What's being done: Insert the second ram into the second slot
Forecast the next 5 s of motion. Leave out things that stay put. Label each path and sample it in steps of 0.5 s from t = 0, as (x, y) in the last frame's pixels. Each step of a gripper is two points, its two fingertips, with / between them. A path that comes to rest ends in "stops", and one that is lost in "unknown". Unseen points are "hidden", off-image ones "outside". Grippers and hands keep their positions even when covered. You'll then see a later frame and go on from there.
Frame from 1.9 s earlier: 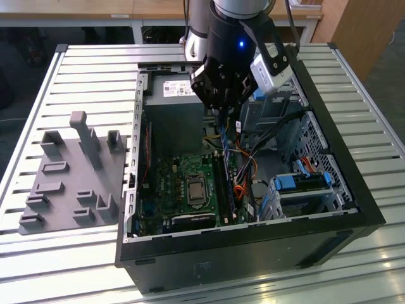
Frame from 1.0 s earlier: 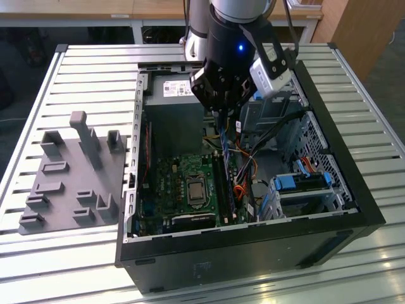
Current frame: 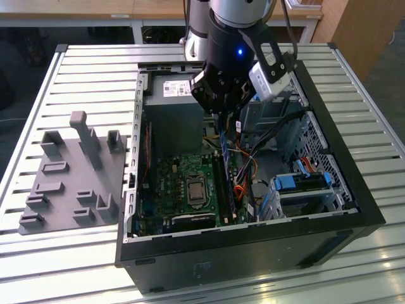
blue RAM stick: (223, 139) (223, 140) (223, 141) (223, 142) (223, 143) (223, 144) (223, 144) (223, 145) stops
black robot gripper: (221, 136)/(225, 136) (221, 136)/(225, 136) (221, 138)/(225, 138) (220, 138)/(225, 138) (220, 139)/(225, 139) (220, 140)/(225, 140) (220, 141)/(225, 141) (220, 141)/(225, 141) stops

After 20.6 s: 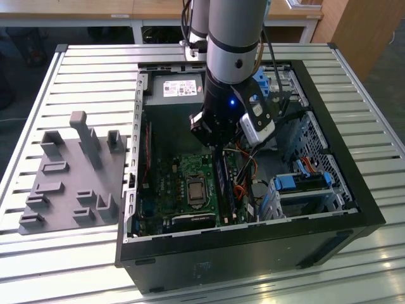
blue RAM stick: (220, 167) (219, 168) (219, 169) (219, 170) (219, 171) (219, 172) (219, 174) (219, 175) (219, 177) (220, 180) (220, 182)
black robot gripper: (217, 163)/(221, 163) (217, 164)/(221, 164) (217, 165)/(221, 165) (216, 166)/(221, 166) (217, 167)/(221, 167) (217, 169)/(221, 169) (217, 170)/(221, 170) (217, 171)/(221, 171) (217, 173)/(221, 173) (218, 176)/(222, 176) (218, 178)/(222, 178)

